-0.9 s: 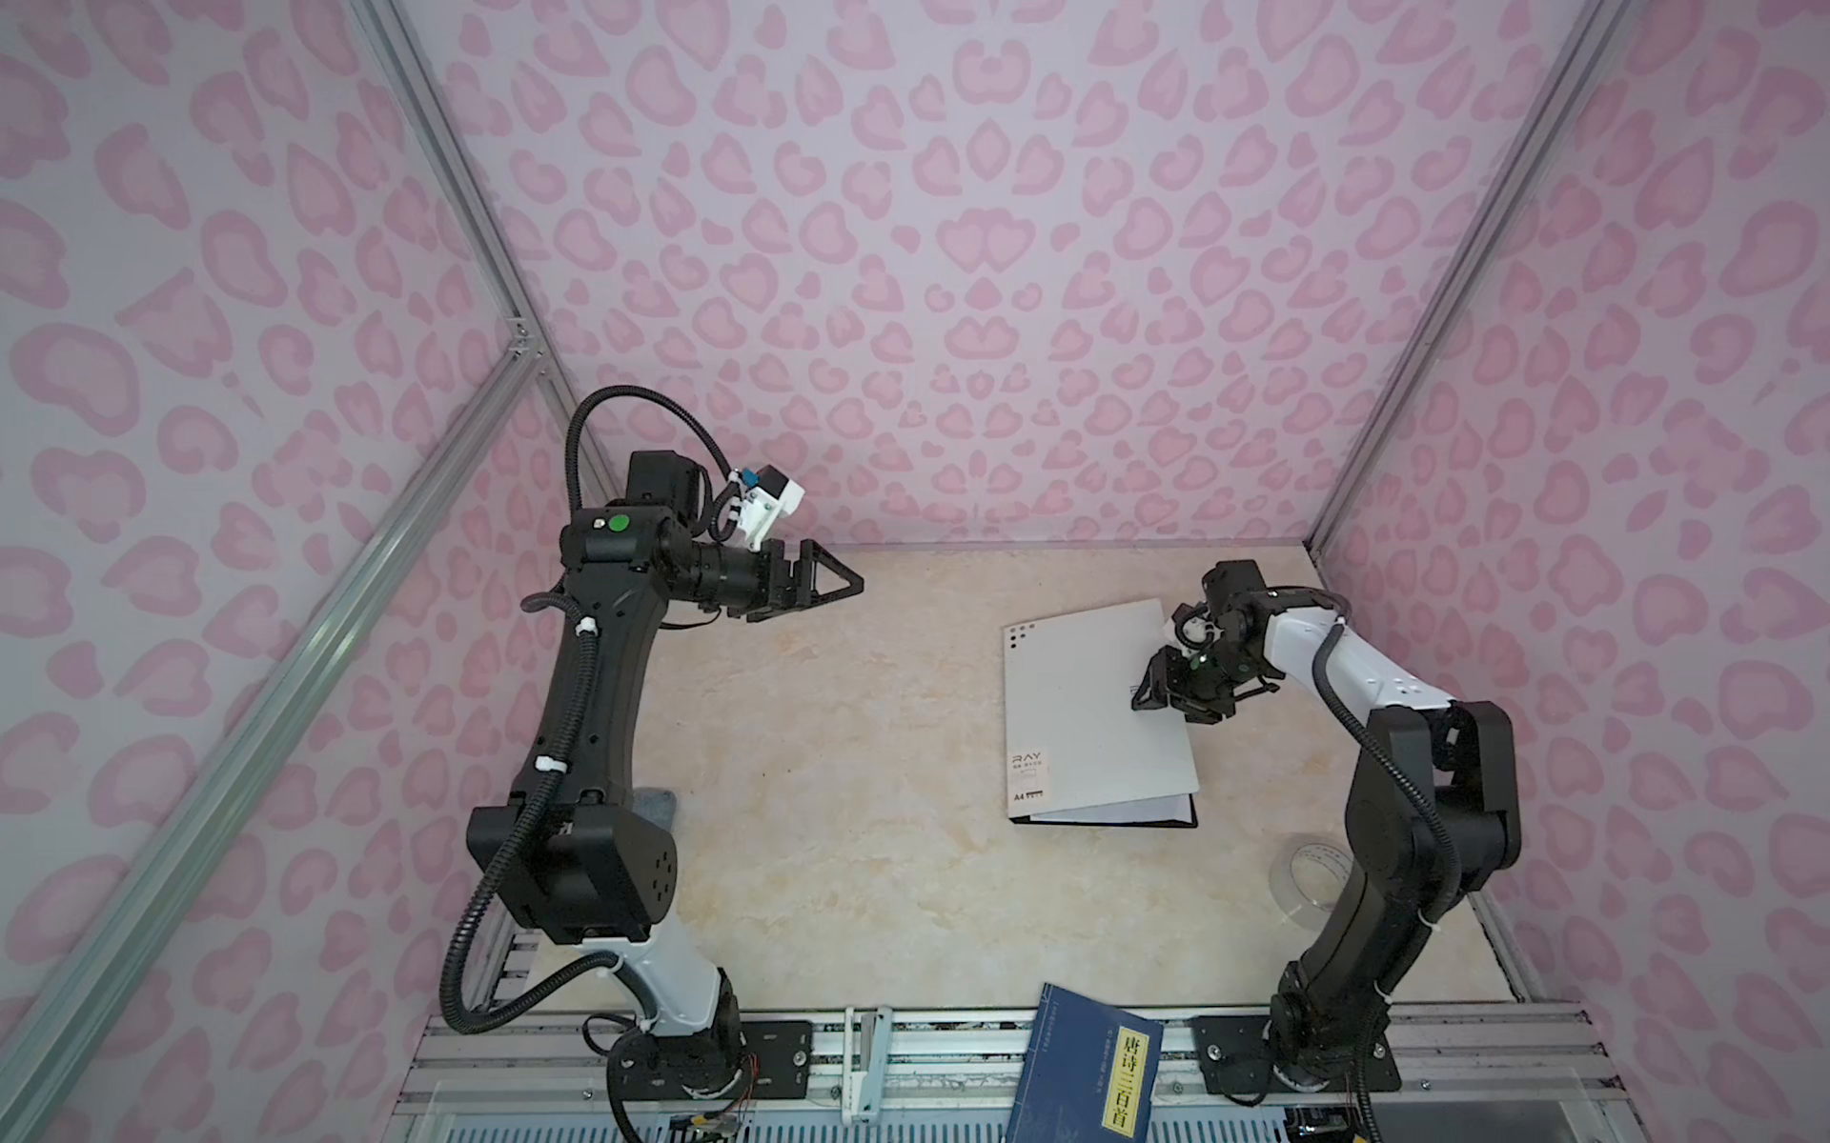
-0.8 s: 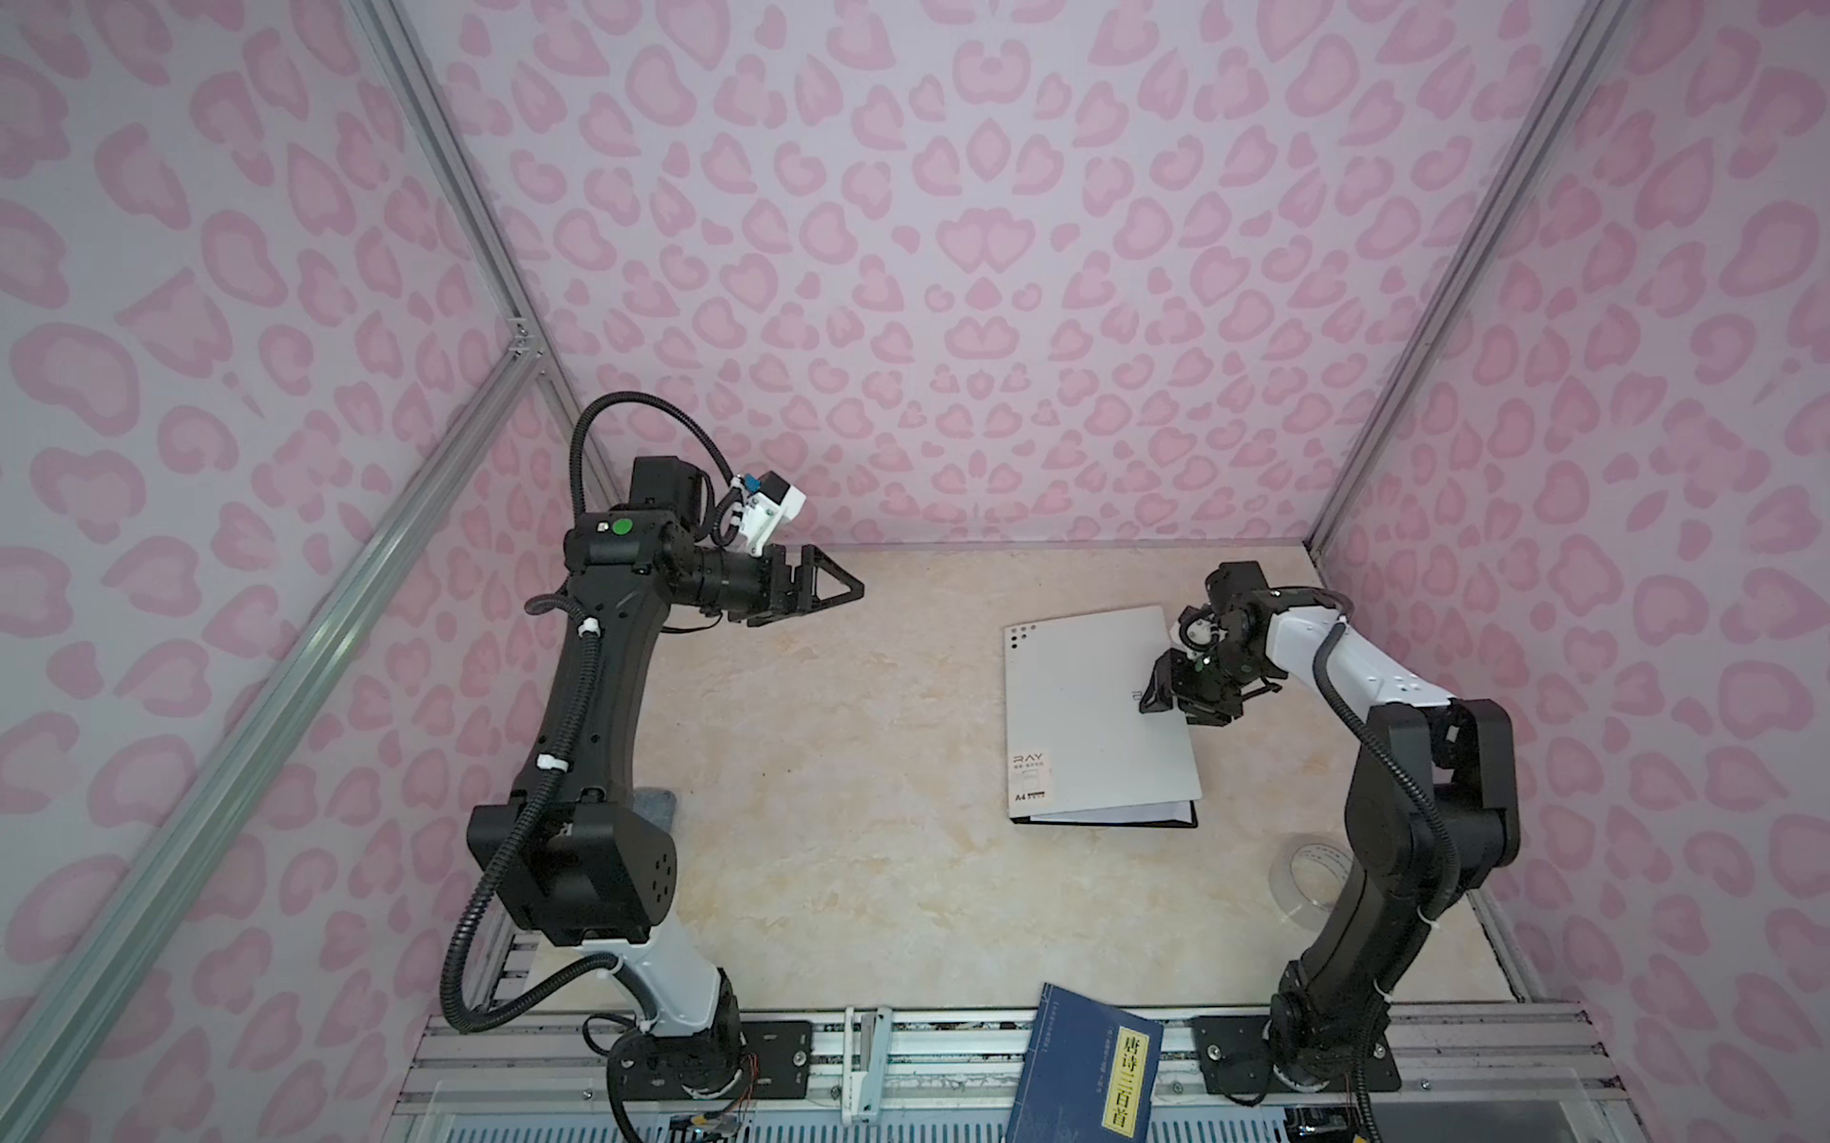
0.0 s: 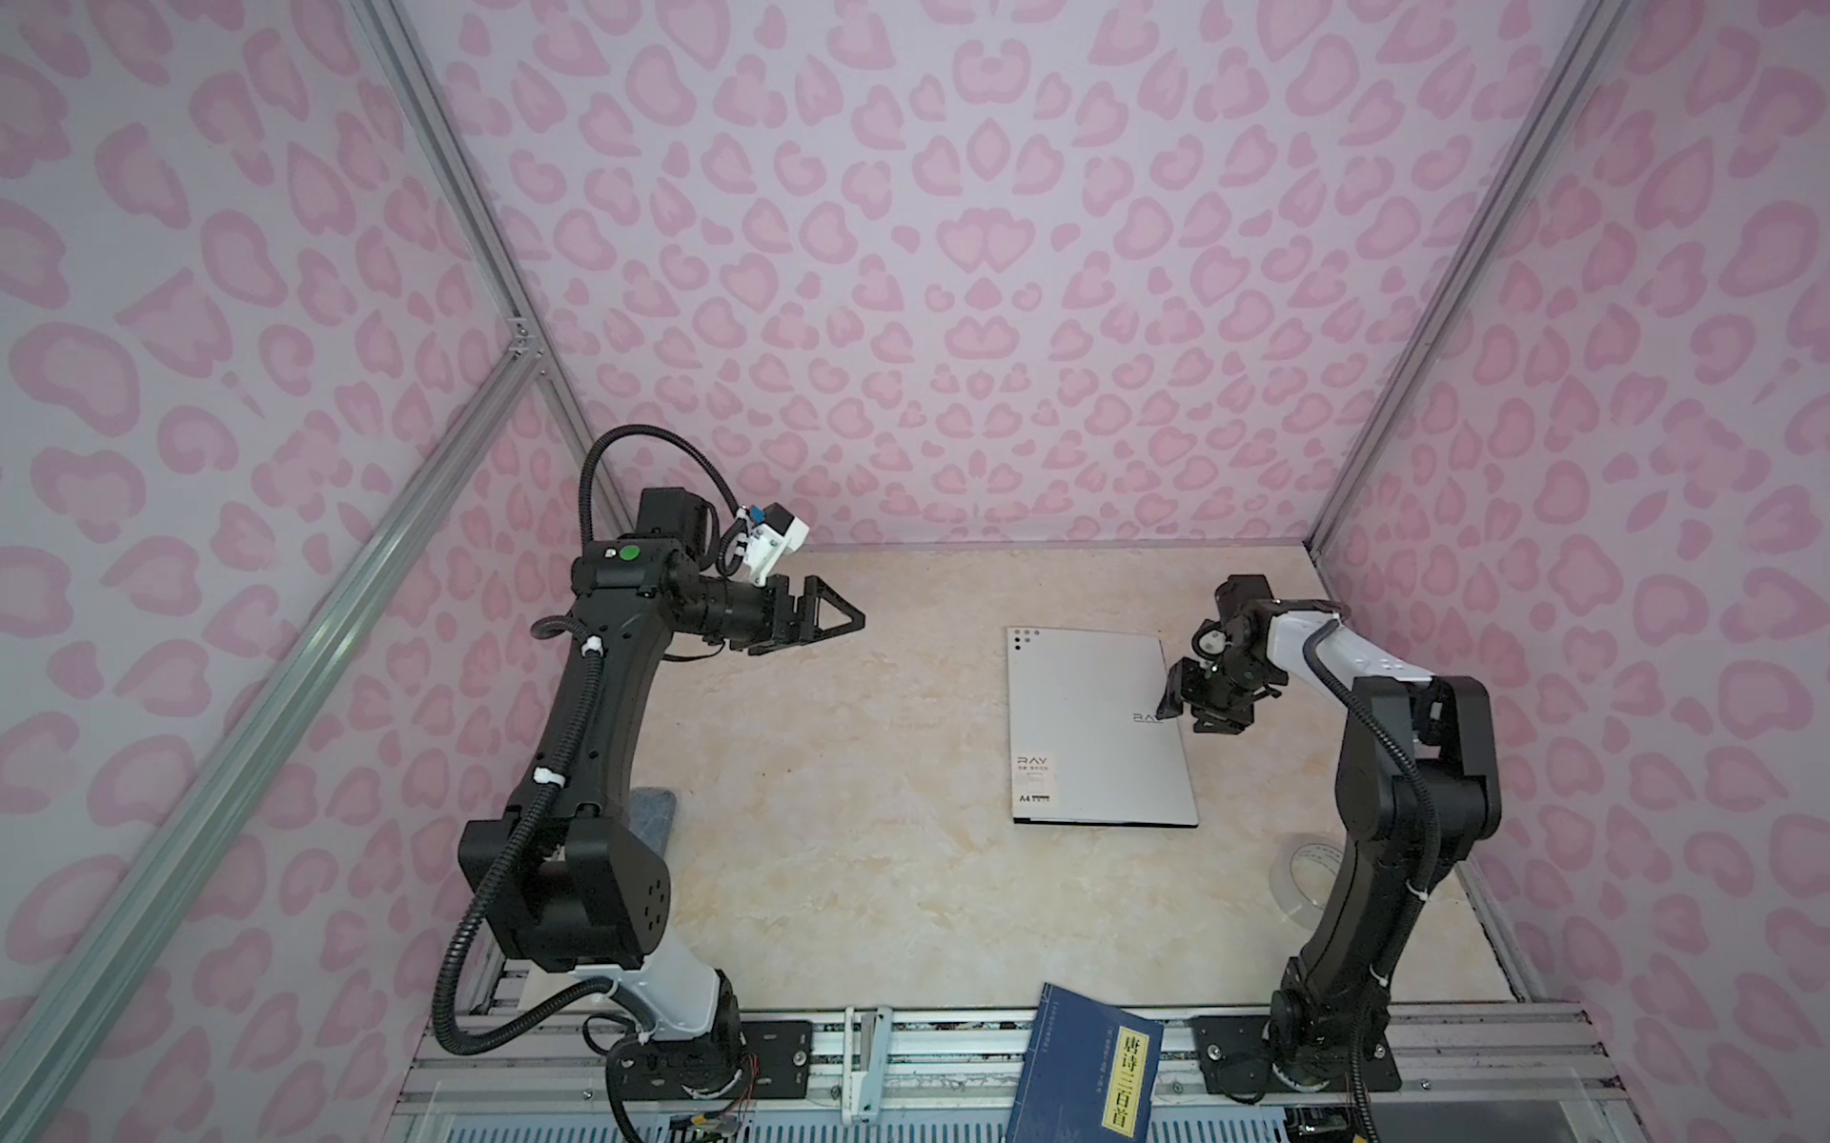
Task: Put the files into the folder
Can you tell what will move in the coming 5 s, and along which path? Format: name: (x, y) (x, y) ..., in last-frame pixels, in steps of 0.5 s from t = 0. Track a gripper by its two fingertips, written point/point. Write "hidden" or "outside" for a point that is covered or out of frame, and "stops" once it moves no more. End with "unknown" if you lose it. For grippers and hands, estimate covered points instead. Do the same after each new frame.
light gray folder: (1095, 726) (1088, 725) (1051, 720) (1022, 718) (1002, 719) (987, 720) stops
robot's left gripper: (818, 632)/(861, 621) (817, 644)/(861, 636) (813, 648)/(859, 643) (808, 651)/(856, 646) (802, 649)/(852, 644) (722, 623)/(794, 622) (682, 653)/(757, 647) (707, 720)/(772, 713) (709, 720)/(775, 716) (713, 694)/(780, 692) (711, 698)/(779, 694)
robot's right gripper: (1159, 716)/(1194, 729) (1145, 722)/(1180, 736) (1106, 721)/(1140, 733) (1058, 711)/(1092, 720) (1040, 709)/(1075, 717) (1071, 621)/(1132, 625) (1167, 634)/(1237, 632) (1241, 684)/(1316, 698) (1243, 711)/(1318, 728) (1204, 683)/(1274, 689) (1202, 691)/(1273, 697)

